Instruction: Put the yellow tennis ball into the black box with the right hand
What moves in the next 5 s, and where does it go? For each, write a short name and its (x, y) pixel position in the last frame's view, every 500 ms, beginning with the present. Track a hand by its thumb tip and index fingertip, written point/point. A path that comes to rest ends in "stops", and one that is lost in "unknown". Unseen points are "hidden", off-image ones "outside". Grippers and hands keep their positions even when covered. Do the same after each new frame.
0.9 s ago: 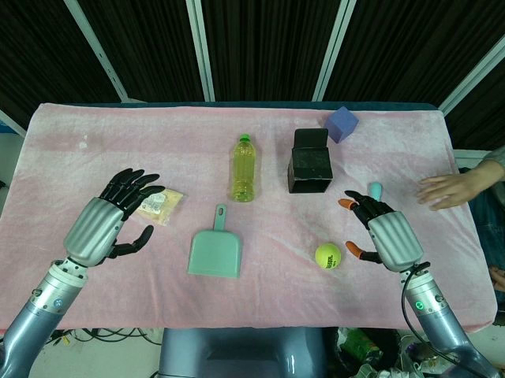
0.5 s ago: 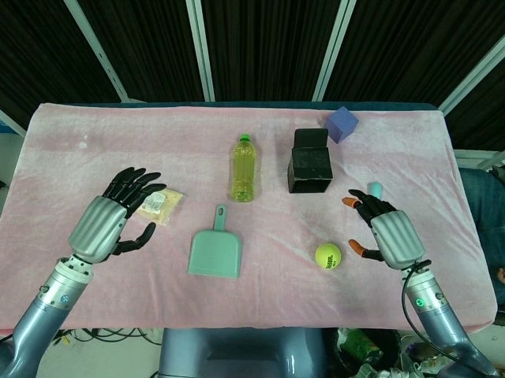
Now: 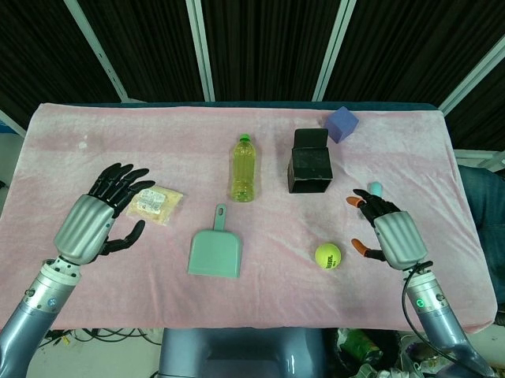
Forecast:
yellow tennis ball: (327, 256) (327, 256) (327, 256) (327, 256) (327, 256) (327, 255) (323, 247) (315, 231) (313, 215) (314, 199) (313, 189)
left robot hand: (142, 221)/(155, 183) (99, 238)/(109, 199) (39, 275)/(44, 238) (30, 287)/(34, 250) (30, 288)/(35, 251) (30, 286)/(34, 250) (29, 286)/(33, 249) (30, 285)/(34, 248) (30, 284)/(34, 248) stops
right robot hand: (353, 240)/(346, 199) (372, 243)/(371, 213) (383, 271)/(397, 277) (368, 289)/(378, 303) (343, 280)/(352, 293) (325, 276)/(335, 289) (316, 267)/(325, 279) (311, 250)/(319, 262) (308, 233)/(316, 244) (307, 215)/(315, 226) (306, 204)/(313, 215)

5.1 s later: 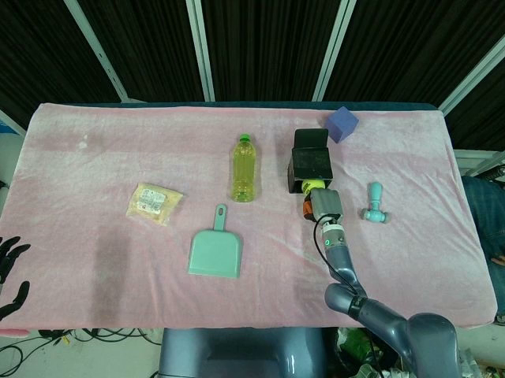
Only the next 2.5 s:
robot's right hand: (314, 202) (313, 195) (310, 194) (308, 194) (307, 199) (309, 203)

